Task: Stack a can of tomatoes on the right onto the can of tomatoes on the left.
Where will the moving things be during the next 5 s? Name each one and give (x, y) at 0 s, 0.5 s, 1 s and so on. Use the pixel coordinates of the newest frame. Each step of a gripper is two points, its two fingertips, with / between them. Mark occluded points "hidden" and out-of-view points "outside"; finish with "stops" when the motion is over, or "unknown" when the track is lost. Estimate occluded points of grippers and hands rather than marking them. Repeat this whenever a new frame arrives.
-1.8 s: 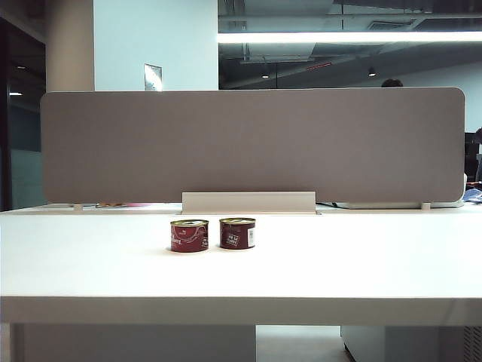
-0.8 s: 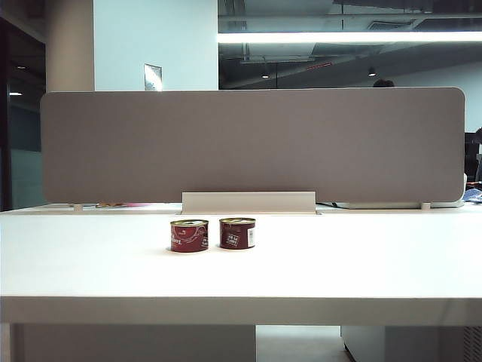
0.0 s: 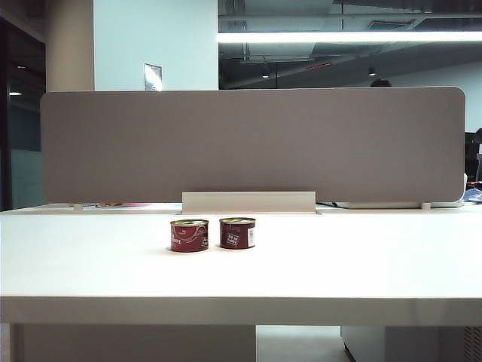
robot's right gripper: outside outside (427, 95)/(429, 96) (382, 111)/(384, 112) (299, 135)/(301, 135) (255, 154)/(257, 155) (239, 178)/(241, 178) (231, 202)/(257, 199) (222, 221)/(259, 216) (222, 234)/(259, 227) (216, 245)/(253, 236)

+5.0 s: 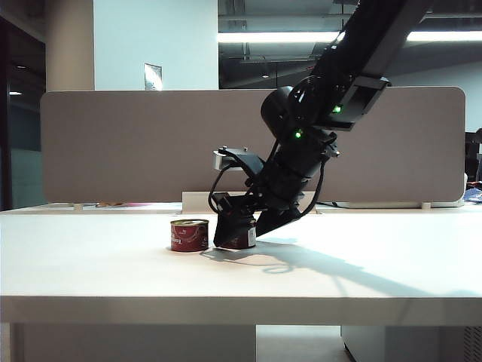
dark red tomato can with barcode: (237, 233) (239, 214) (228, 178) (194, 174) (191, 197) (191, 205) (190, 209) stops
robot's right gripper: (215, 245)/(252, 236) (223, 240)/(245, 234) (216, 177)/(238, 174) (172, 175)/(197, 172) (170, 207)/(196, 202) (169, 213)/(195, 207) (164, 213)/(198, 205) (178, 135)/(219, 130) (301, 46)/(303, 46) (429, 49)/(432, 49) outside

